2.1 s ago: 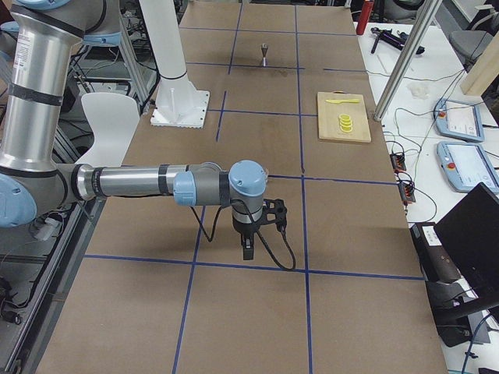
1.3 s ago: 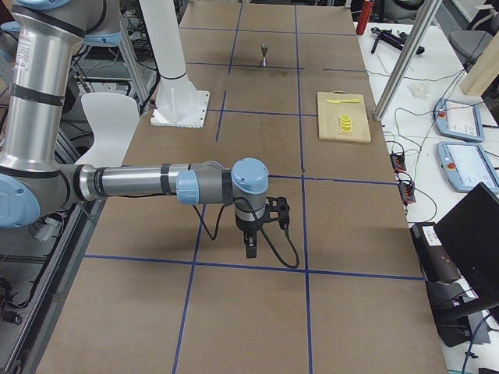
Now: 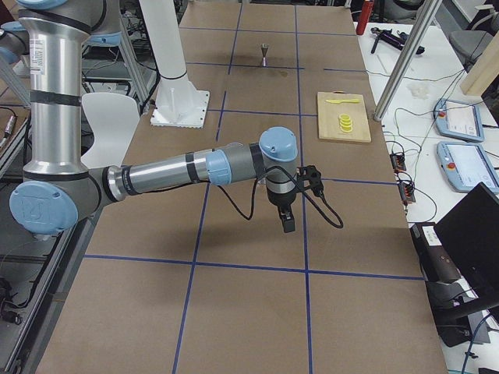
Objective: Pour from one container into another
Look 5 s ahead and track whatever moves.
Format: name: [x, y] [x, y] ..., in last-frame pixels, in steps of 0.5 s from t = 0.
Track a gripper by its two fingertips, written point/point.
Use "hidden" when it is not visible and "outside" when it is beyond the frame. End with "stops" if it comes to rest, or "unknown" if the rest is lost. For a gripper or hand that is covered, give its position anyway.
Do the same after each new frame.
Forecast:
robot's left gripper: outside outside outside [292, 4]/[285, 9] [286, 15]/[279, 20] [282, 25]/[276, 30] [276, 34]/[271, 39] [271, 38]/[267, 45] [267, 43]/[263, 50] [266, 49]/[262, 56] [265, 53]/[262, 61]

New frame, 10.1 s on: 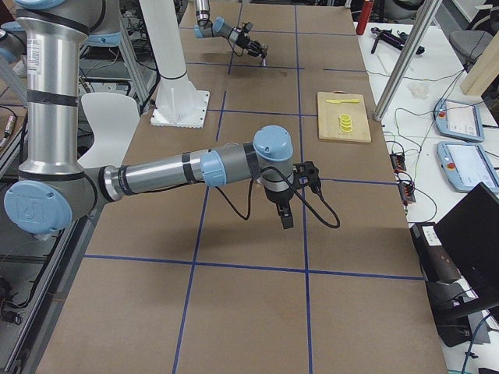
metal jigger: [264, 55] [264, 53] [264, 51] [264, 49] [264, 46] [266, 43] [269, 47] [270, 60] [271, 71] [271, 82] [271, 84]
robot's left gripper: [265, 58]/[263, 61] [264, 58]/[264, 60] [265, 57]/[263, 58] [263, 55]/[262, 56] [264, 51]/[262, 53] [267, 48]/[264, 50] [270, 53]/[266, 54] [271, 65]/[267, 66] [272, 79]/[268, 79] [272, 90]/[268, 91] [272, 92]/[268, 92]
robot's right gripper: [279, 200]/[287, 225] [279, 200]/[287, 225] [279, 200]/[287, 225] [279, 200]/[287, 225] [279, 200]/[287, 225] [279, 201]/[286, 226] [279, 201]/[286, 226] [280, 201]/[287, 226] [281, 199]/[288, 224] [283, 197]/[289, 222] [291, 167]/[293, 191]

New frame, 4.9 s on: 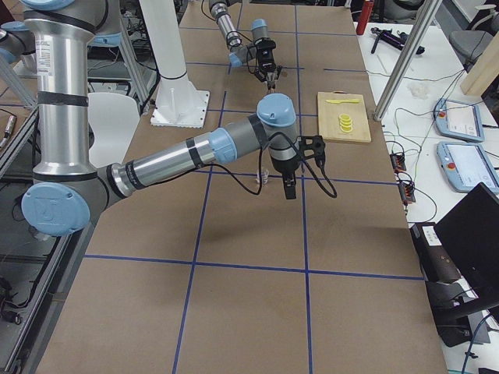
robot's right gripper: [290, 173]/[293, 197] [293, 147]/[293, 168] [288, 140]/[284, 157] [280, 138]/[276, 154] [274, 148]/[271, 163] [271, 158]/[267, 173] [267, 164]/[264, 179] [266, 170]/[262, 185] [266, 173]/[263, 185] stops

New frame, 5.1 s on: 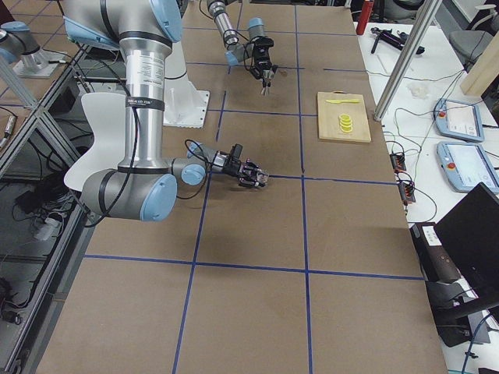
metal jigger: [267, 83] [266, 82] [266, 82] [265, 82] [263, 82] [261, 84] [259, 86] stops
small clear glass: [262, 178] [263, 169] [264, 160] [267, 152] [270, 141] [272, 125] [274, 109] [277, 96] [275, 85] [272, 77] [267, 77]
robot's right gripper: [266, 177]/[264, 185] [267, 173]/[265, 180] [268, 159]/[268, 167] [270, 151]/[272, 158] [272, 140]/[274, 147] [272, 125]/[275, 131] [277, 107]/[280, 112] [279, 95]/[282, 98] [279, 84]/[281, 86] [273, 79]/[275, 79] [266, 80]/[269, 78]

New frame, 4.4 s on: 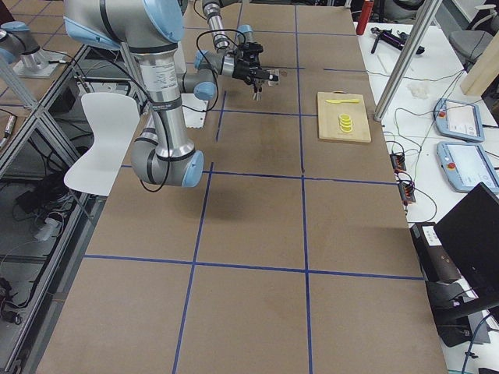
small clear glass: [273, 77] [268, 77] [264, 77] stops
robot's right gripper: [275, 79]/[278, 79] [268, 79]/[270, 78] [265, 81]/[267, 79] [264, 81]/[267, 79] [264, 81]/[267, 77] [265, 81]/[267, 76] [265, 80]/[267, 75] [265, 80]/[267, 74] stops

